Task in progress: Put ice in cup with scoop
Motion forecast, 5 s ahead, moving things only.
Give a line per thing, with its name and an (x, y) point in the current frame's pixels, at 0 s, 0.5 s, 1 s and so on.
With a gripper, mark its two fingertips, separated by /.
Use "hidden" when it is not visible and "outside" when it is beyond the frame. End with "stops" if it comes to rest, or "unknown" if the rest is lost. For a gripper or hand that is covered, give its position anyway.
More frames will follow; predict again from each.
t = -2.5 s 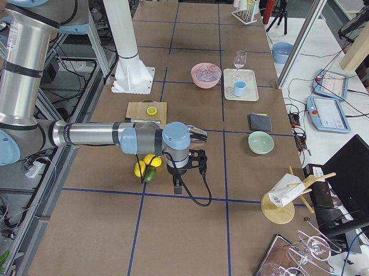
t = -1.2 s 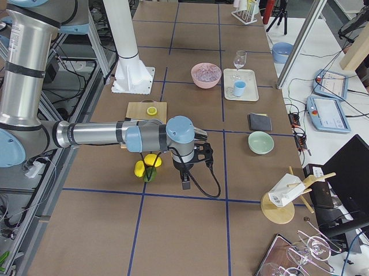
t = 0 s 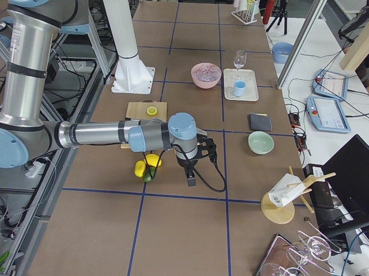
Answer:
robot's left gripper: outside outside/(228, 2) (226, 25)/(216, 27) (217, 39)/(206, 40) (207, 54)/(195, 55) (202, 65)/(190, 65) (207, 66)/(195, 67) (213, 67)/(201, 69) stops
robot's right gripper: (188, 164)/(192, 183) (190, 160)/(193, 180) (190, 158)/(195, 177) (191, 153)/(196, 171) (192, 143)/(196, 161) (193, 134)/(195, 151) (192, 131)/(194, 147) (191, 129)/(192, 146) (187, 123)/(187, 138) (182, 119)/(181, 133) (179, 117)/(177, 129)

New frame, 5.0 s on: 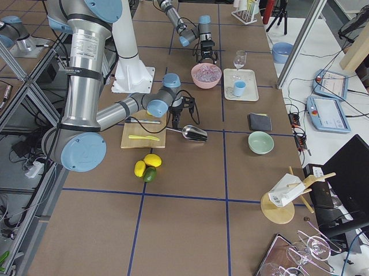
metal ice scoop: (192, 133) (192, 133) (192, 133) (191, 129) (191, 124) (189, 114) (190, 102) (193, 88) (195, 74) stops
robot's right gripper: (179, 116)/(177, 129) (177, 122)/(176, 132) (175, 126)/(174, 133) (174, 128)/(173, 131) (172, 124)/(172, 127) (171, 119)/(172, 121) (178, 100)/(180, 102) (178, 82)/(180, 83) (180, 75)/(183, 76) (182, 72)/(185, 73) (185, 70)/(187, 71)

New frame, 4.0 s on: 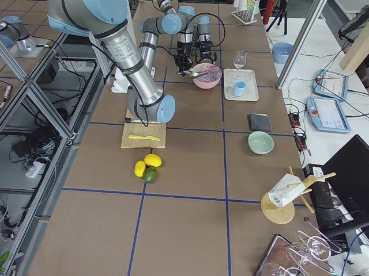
metal ice scoop: (195, 74) (196, 73) (197, 73) (197, 73) (198, 74) (199, 74) (200, 74) (202, 75) (205, 75) stops
robot's right gripper: (180, 75)/(183, 76) (182, 72)/(185, 73) (185, 70)/(187, 71) (185, 71)/(188, 72) (187, 74)/(189, 75) (188, 75)/(191, 76) (190, 75)/(192, 76) (192, 77)/(194, 78) (194, 78)/(196, 79) (194, 82)/(197, 83) (195, 85)/(198, 86)

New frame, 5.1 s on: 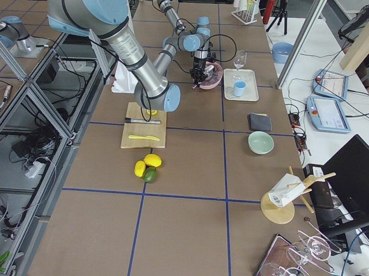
metal ice scoop: (206, 74) (208, 72) (210, 69) (213, 67) (224, 71) (233, 73) (242, 76) (241, 77) (239, 78) (236, 79) (234, 79)
robot's right gripper: (195, 86)/(198, 87) (195, 84)/(198, 85) (194, 79)/(196, 81) (199, 77)/(201, 78) (211, 78)/(214, 79) (223, 81)/(226, 82) (230, 80)/(233, 81) (229, 79)/(233, 80) (228, 80)/(231, 81) (226, 82)/(229, 83) (222, 82)/(226, 83)

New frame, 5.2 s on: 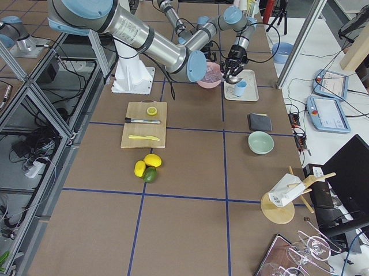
metal ice scoop: (233, 79) (237, 78) (241, 76) (237, 82) (227, 94) (216, 107) (206, 119) (197, 130) stops
robot's right gripper: (222, 82)/(226, 83) (223, 80)/(227, 81) (225, 79)/(228, 81) (225, 80)/(227, 82) (209, 90)/(210, 93) (194, 110)/(194, 113) (184, 125)/(183, 128) (176, 133)/(175, 136) (174, 134)/(174, 137) (175, 132)/(175, 134) (177, 127)/(176, 136)

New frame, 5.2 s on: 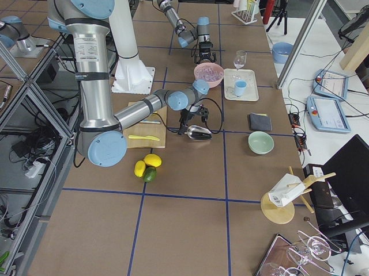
robot's left gripper: (212, 69)/(200, 70) (215, 66)/(203, 68) (221, 57)/(209, 59) (230, 44)/(219, 47) (238, 18)/(229, 22) outside/(224, 1) outside outside stops
robot's right gripper: (180, 123)/(179, 134) (199, 117)/(199, 129) (208, 131)/(212, 145) (194, 159)/(199, 177) (185, 171)/(188, 190) (187, 171)/(190, 191) (191, 169)/(194, 189) stops

